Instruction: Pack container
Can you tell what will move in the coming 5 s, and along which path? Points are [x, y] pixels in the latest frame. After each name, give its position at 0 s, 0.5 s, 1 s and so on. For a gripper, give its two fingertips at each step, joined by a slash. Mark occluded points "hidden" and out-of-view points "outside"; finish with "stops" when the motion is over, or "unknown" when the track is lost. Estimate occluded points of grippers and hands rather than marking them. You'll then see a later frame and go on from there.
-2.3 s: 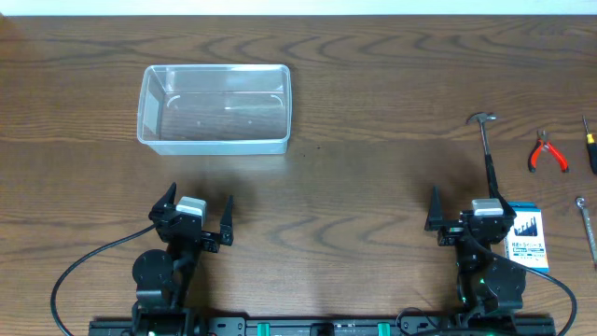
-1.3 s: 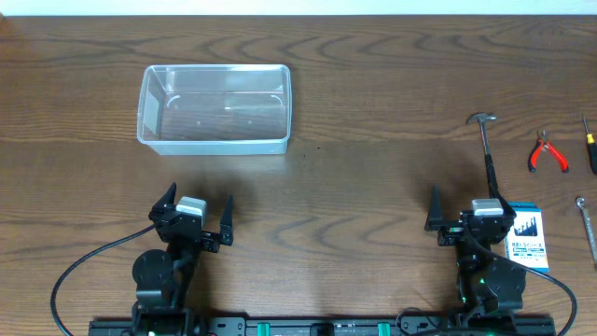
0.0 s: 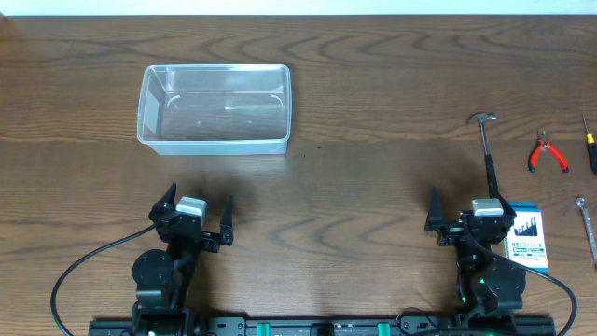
left gripper: [174, 183]/[231, 195] [174, 183]/[231, 195] [174, 183]/[231, 195] [168, 172]/[229, 184] [174, 186]/[231, 196] [98, 147]/[170, 147] [57, 97]/[113, 93] [59, 72]/[104, 68] [100, 79]/[141, 77] stops
right gripper: [435, 186]/[493, 186] [435, 186]/[493, 186] [435, 186]/[493, 186] [435, 185]/[493, 185] [405, 202]/[457, 180] [419, 173]/[480, 142] [380, 143]/[437, 119] [330, 125]/[383, 108] [292, 123]/[341, 114] [285, 116]/[330, 110] [292, 94]/[336, 92]

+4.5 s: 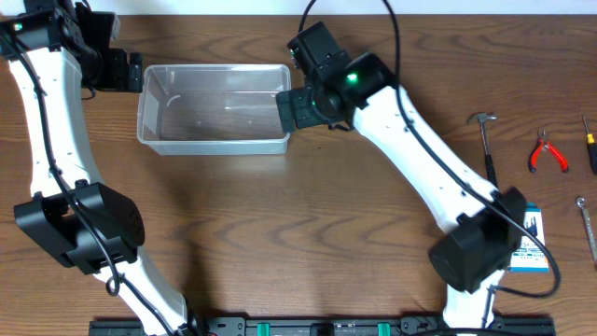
clear plastic container: [215, 109] [215, 109] [215, 109] [215, 109] [215, 109] [215, 109] [217, 109] [225, 109] [233, 100] [261, 105] [299, 122]
left gripper: [101, 79]/[139, 77] [103, 78]/[141, 77] [104, 79]/[144, 77] [106, 82]/[146, 80] [107, 83]/[146, 81] [107, 82]/[146, 81] [107, 82]/[146, 80] [107, 82]/[146, 80] [109, 85]/[148, 84] stops
right gripper: [285, 116]/[330, 110] [292, 94]/[336, 92] [282, 83]/[326, 81] [274, 91]/[317, 89] [273, 97]/[312, 96] [278, 101]/[312, 101] [284, 105]/[308, 105] [291, 103]/[299, 103] [294, 91]/[301, 91] [322, 90]/[329, 89] [362, 98]/[369, 96]

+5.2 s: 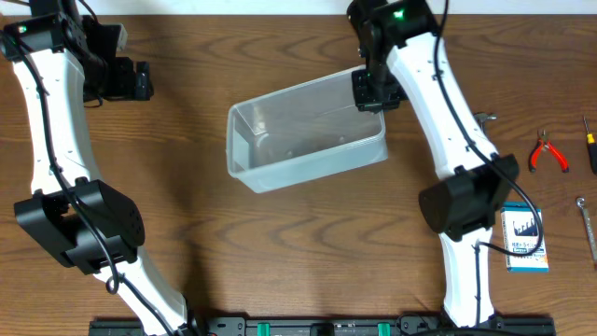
clear plastic container: [308, 130] [344, 146] [348, 151] [370, 145] [366, 154] [371, 150] [373, 150] [379, 150] [378, 153] [369, 153] [369, 153]
right gripper: [368, 99]/[376, 97] [410, 114]/[418, 112] [417, 129]/[424, 128] [439, 129]/[446, 129] [433, 135]/[441, 134] [438, 134]/[445, 133] [440, 136]/[447, 135] [446, 137]/[454, 136] [445, 139]/[452, 138] [436, 137]/[443, 136] [435, 135]/[447, 134]

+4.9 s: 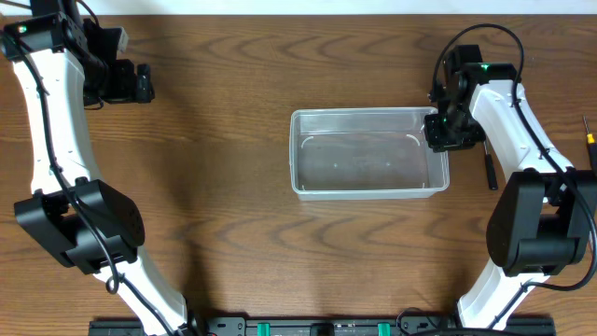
right gripper: [436, 137]/[444, 136] [441, 123]/[470, 122] [483, 106]/[529, 105] [502, 107]/[543, 104] [488, 118]/[522, 113] [479, 118]/[514, 114] [476, 122]/[510, 118] [474, 121]/[506, 118] [471, 124]/[503, 120] stops

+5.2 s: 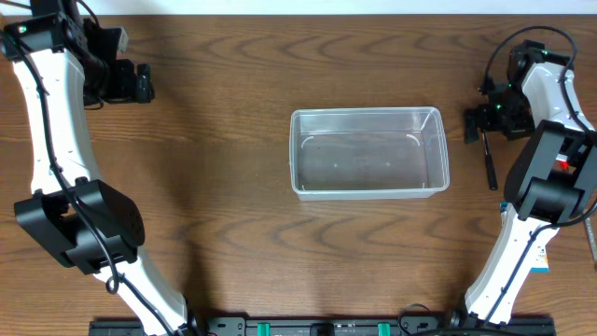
small hammer with black handle: [487, 149] [487, 149] [487, 149] [487, 149] [488, 148] [482, 132] [465, 85] [391, 98] [368, 106] [366, 120] [362, 125]
right gripper: [468, 128]/[499, 124] [470, 127]/[496, 123] [475, 125]/[492, 123] [480, 123]/[489, 122] [480, 120]/[487, 119] [473, 106]/[481, 104] [454, 70]/[460, 67] [382, 99]/[385, 92] [357, 107]/[359, 99] [354, 122]/[356, 115] [354, 128]/[354, 120]

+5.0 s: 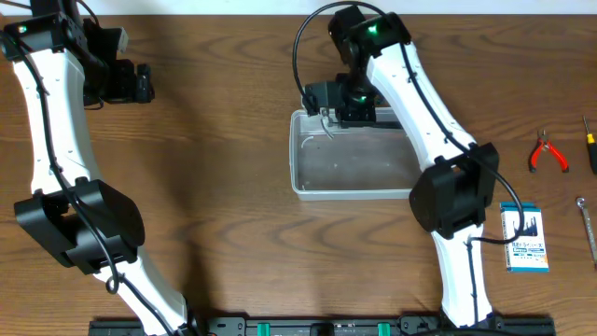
small hammer with black handle: [362, 125] [359, 131] [357, 137] [355, 143] [355, 151] stops
right gripper: [354, 128]/[354, 120] [351, 134]/[352, 126] [349, 139]/[349, 132] [346, 146]/[347, 135] [344, 152]/[346, 131] [351, 143]/[354, 117] [400, 150]/[416, 127] [479, 188]/[519, 182] [488, 188]/[530, 185] [493, 173]/[532, 171] [497, 172]/[535, 169]

